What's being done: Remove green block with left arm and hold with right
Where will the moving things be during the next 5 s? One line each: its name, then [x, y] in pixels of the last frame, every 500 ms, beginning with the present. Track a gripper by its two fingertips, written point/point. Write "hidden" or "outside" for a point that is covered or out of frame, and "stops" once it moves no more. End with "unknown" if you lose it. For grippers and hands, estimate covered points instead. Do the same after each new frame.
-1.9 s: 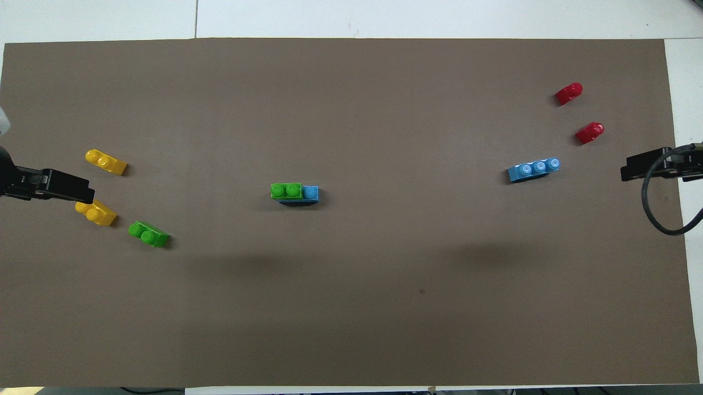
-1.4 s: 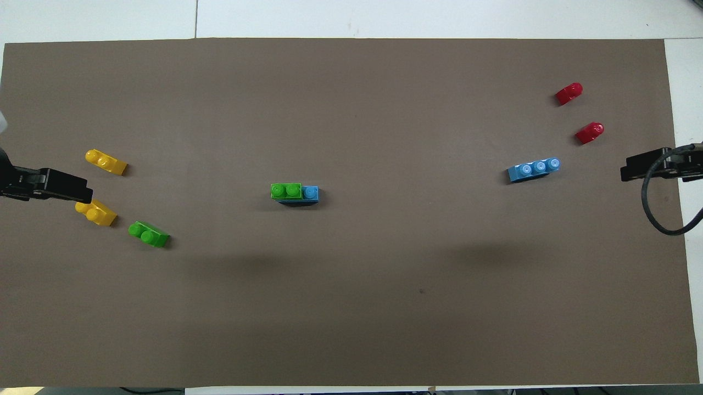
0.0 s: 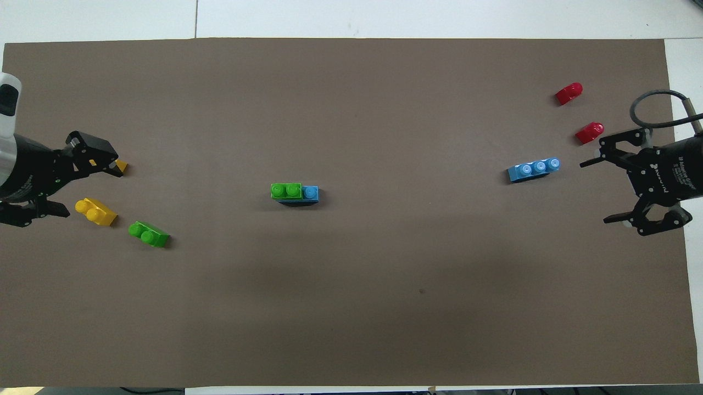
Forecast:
robot's left gripper: [114, 171]/[64, 208] [154, 173]/[112, 218] [170, 176]/[134, 225] [168, 164]/[151, 221] [200, 180]/[188, 233] [230, 220]/[221, 272] [246, 214]/[243, 263] [254, 192]/[254, 238] [258, 175]/[259, 219] [264, 172]/[268, 214] [277, 177]/[281, 217]
robot's right gripper: [606, 216]/[584, 166] [562, 218]/[547, 168] [496, 207]/[487, 158] [437, 200]/[435, 153] [388, 211]/[385, 171] [361, 214]/[362, 175] [335, 209]/[337, 172] [318, 201]/[320, 164] [310, 206]/[312, 170] [310, 210]/[312, 174] [308, 213]/[310, 178]

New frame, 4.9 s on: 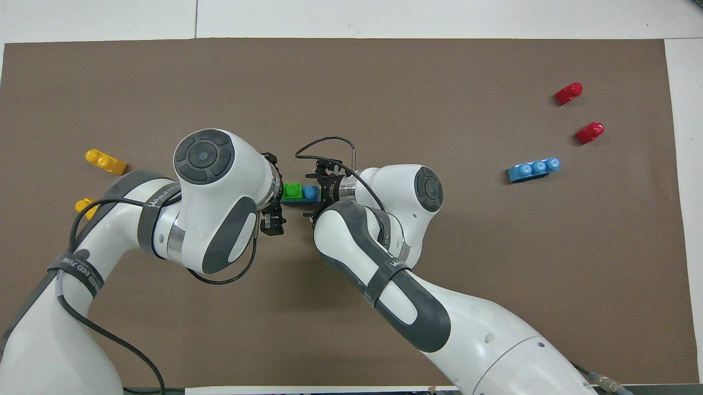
green block: [287, 191] [287, 191] [287, 191] [288, 190] [287, 190] [280, 188] [256, 190] [213, 193] [181, 191] [173, 188] [173, 184]
blue block: [297, 194] [297, 194] [297, 194] [297, 193] [296, 193] [295, 193] [294, 193] [296, 185] [366, 161] [439, 150] [493, 148]
robot's left gripper: [276, 177]/[280, 218] [279, 174]/[283, 215] [280, 175]/[285, 215] [281, 177]/[286, 215] [282, 182]/[283, 197] [275, 179]/[276, 195] [255, 185]/[253, 202] [210, 181]/[203, 196] [172, 175]/[163, 188] [166, 179]/[156, 191] [174, 171]/[164, 183]
robot's right gripper: [307, 212]/[309, 177] [310, 208]/[312, 181] [309, 201]/[311, 187] [309, 200]/[311, 187] [308, 201]/[310, 187] [307, 201]/[308, 188] [307, 201]/[308, 188] [307, 197]/[309, 183] [372, 164]/[372, 149] [479, 163]/[477, 148] [513, 155]/[510, 140]

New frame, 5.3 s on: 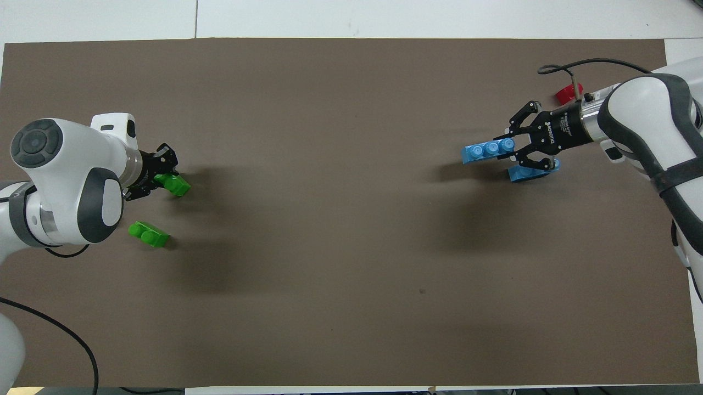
blue block: [488, 150] [484, 157] [482, 164] [475, 167] stops
robot's left gripper: [172, 170]/[162, 181] [169, 170]/[159, 181] [173, 165]/[149, 188] [160, 159]/[128, 186] [133, 153]/[90, 174] [91, 167]/[35, 175] [77, 186]/[16, 192] [82, 185]/[22, 190] stops
robot's right gripper: [498, 156]/[495, 141] [495, 164]/[492, 150] [493, 168]/[491, 154] [485, 171]/[483, 157] [492, 176]/[485, 144] [512, 174]/[501, 133] [567, 179]/[541, 138] [631, 191]/[582, 165] [679, 201]/[619, 199] [690, 197]/[628, 197] [685, 200]/[623, 200]

